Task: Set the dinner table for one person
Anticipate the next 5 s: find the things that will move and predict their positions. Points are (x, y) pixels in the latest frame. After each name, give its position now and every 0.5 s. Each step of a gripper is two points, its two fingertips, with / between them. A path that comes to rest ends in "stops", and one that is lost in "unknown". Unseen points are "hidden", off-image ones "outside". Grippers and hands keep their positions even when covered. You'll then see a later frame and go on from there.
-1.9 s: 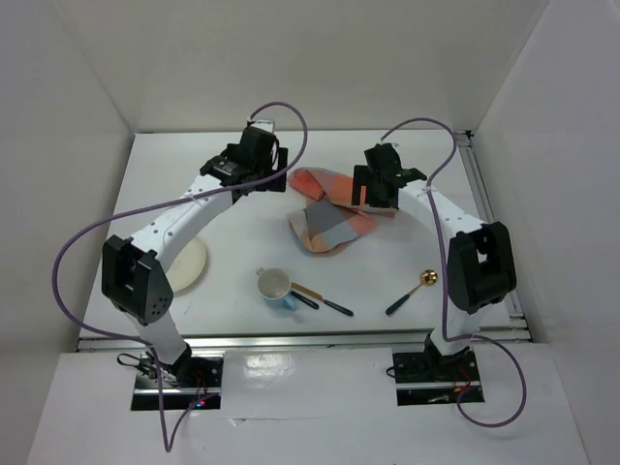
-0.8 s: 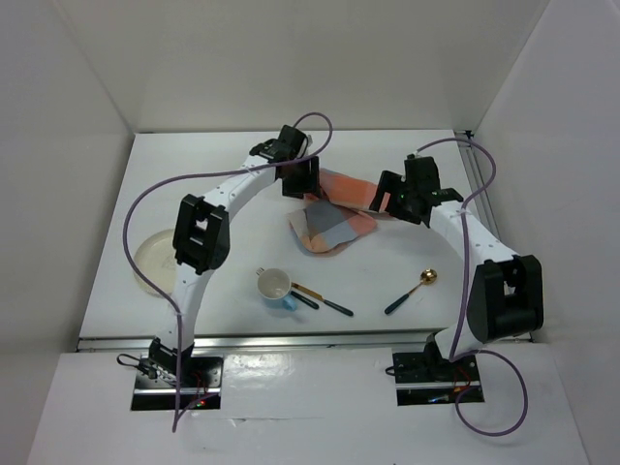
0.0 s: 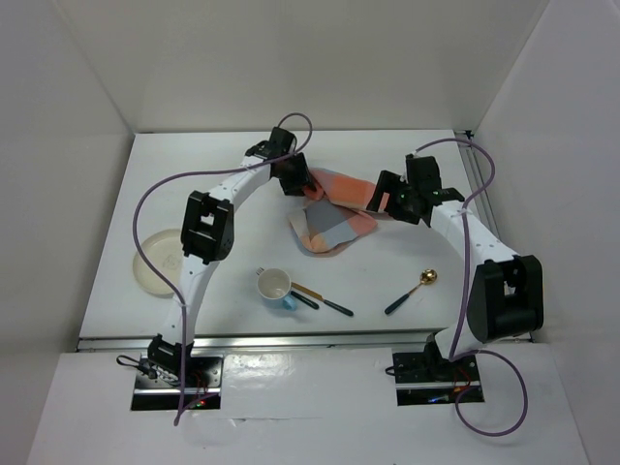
checkered cloth placemat: (335, 209) (334, 208) (333, 205) (333, 204) (332, 199) (322, 183) (322, 160) (323, 137) (320, 167) (322, 198) (321, 199)
robot's left gripper: (303, 194)/(315, 189) (306, 184)/(306, 184) (306, 162)/(306, 162) (307, 162)/(307, 162) (300, 150)/(300, 150) (248, 109)/(248, 109) (257, 109)/(257, 109) (245, 82)/(245, 82) (225, 186)/(229, 160) (272, 181)/(272, 181) (257, 217)/(257, 217)
robot's right gripper: (369, 207)/(395, 216) (354, 210)/(380, 215) (360, 225)/(381, 227) (363, 219)/(377, 221) (376, 187)/(376, 187) (404, 143)/(404, 143) (398, 127)/(398, 127) (401, 82)/(401, 82) (369, 196)/(396, 199) (375, 196)/(375, 196) (368, 222)/(368, 222)

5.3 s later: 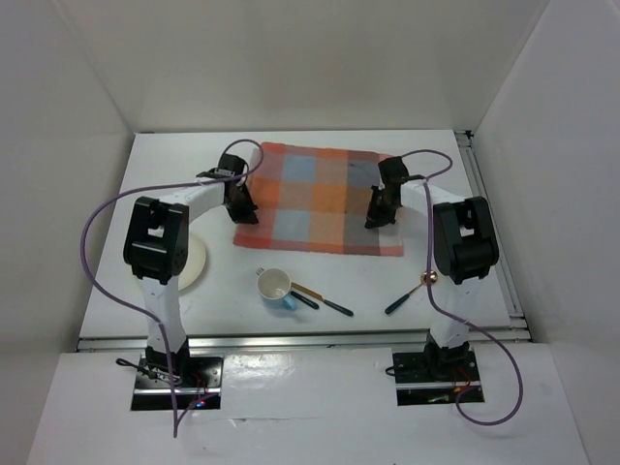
checkered cloth placemat: (321, 200) (313, 209) (309, 214) (304, 217) stops
gold spoon with dark handle: (412, 292) (412, 292) (412, 292) (412, 292) (412, 292) (410, 291) (407, 271) (386, 228) (366, 214) (363, 219) (365, 221)
robot's left gripper: (255, 223)/(255, 223) (246, 235)/(246, 235) (240, 242)/(240, 242) (221, 239)/(242, 231) (228, 198)/(251, 191) (230, 198)/(253, 192) (230, 196)/(253, 191) (230, 168)/(255, 163) (233, 174)/(257, 169) stops
robot's right gripper: (368, 227)/(368, 227) (361, 236)/(361, 236) (361, 241)/(361, 241) (372, 211)/(393, 218) (388, 273)/(405, 288) (388, 295)/(403, 310) (395, 299)/(395, 300) (372, 234)/(377, 235) (361, 234)/(366, 234) (356, 237)/(368, 238) (336, 223)/(358, 223)

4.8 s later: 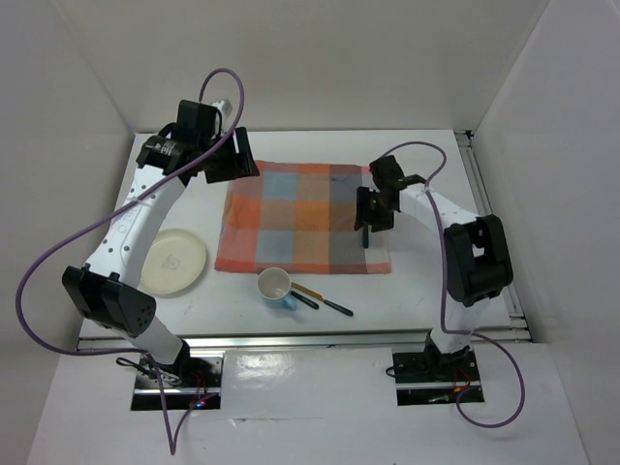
light blue mug: (276, 289) (276, 289) (272, 287) (293, 210) (349, 175) (362, 168) stops
cream round plate: (170, 262) (170, 262) (170, 262) (170, 262) (170, 262) (170, 262) (170, 262) (170, 262) (173, 259) (182, 216) (255, 184)
robot's left gripper: (235, 176)/(259, 172) (231, 176)/(255, 171) (211, 175)/(235, 168) (199, 179)/(223, 169) (176, 205)/(203, 192) (167, 264)/(192, 243) (158, 267)/(181, 243) (159, 302)/(174, 275) (162, 297)/(167, 284) (139, 239)/(139, 239) (241, 196)/(241, 196)
robot's right gripper: (355, 228)/(372, 230) (290, 261)/(312, 251) (279, 279)/(284, 276) (297, 211)/(299, 210) (369, 169)/(371, 169) (374, 168)/(376, 168) (353, 161)/(379, 168) (355, 140)/(382, 148) (375, 135)/(402, 145) (383, 140)/(411, 150) (380, 180)/(409, 189)

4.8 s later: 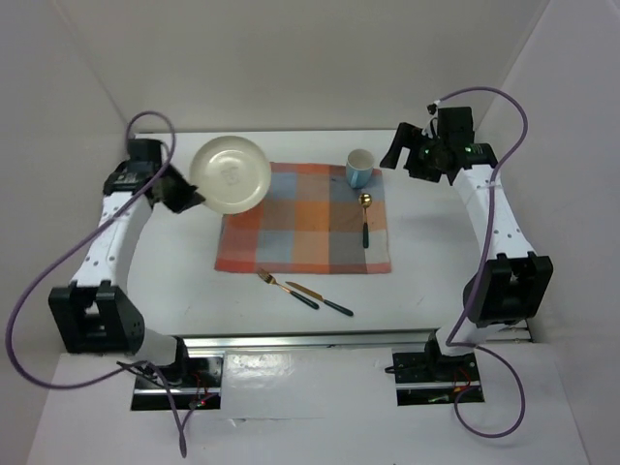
cream round plate: (231, 174) (309, 204) (308, 207) stops
gold fork with dark handle: (288, 289) (288, 289) (288, 289) (288, 289) (288, 289) (286, 289) (281, 293) (281, 259) (279, 228) (261, 212) (255, 219)
robot's left gripper: (201, 199)/(201, 199) (278, 215)/(278, 215) (274, 220)/(278, 219) (256, 217)/(282, 206) (214, 178)/(241, 162) (211, 191)/(239, 177) (208, 195)/(235, 179) (185, 179)/(212, 160) (187, 180)/(212, 161) (189, 190)/(214, 172) (186, 193)/(212, 175)
robot's right gripper: (381, 164)/(409, 173) (385, 188)/(415, 196) (386, 197)/(417, 204) (334, 235)/(362, 231) (298, 297)/(315, 286) (293, 304)/(303, 297) (289, 304)/(292, 301) (280, 277)/(284, 275) (285, 241)/(290, 240) (260, 220)/(264, 221) (252, 231)/(259, 233)

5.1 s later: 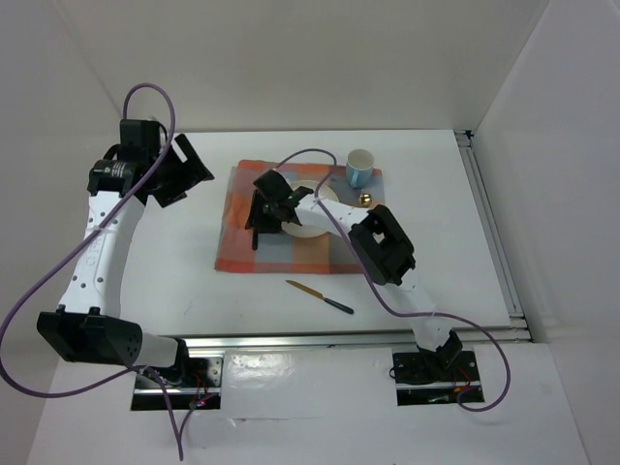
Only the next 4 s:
gold knife with dark handle: (320, 297) (320, 297) (320, 297) (314, 307) (320, 276) (341, 227) (348, 218) stops
robot's right gripper: (247, 227)/(260, 231) (267, 231)/(285, 230) (325, 304)/(350, 297) (331, 306)/(334, 305) (309, 307)/(311, 305) (343, 231)/(347, 232) (348, 226)/(354, 227) (344, 211)/(366, 215) (370, 214)/(401, 224)

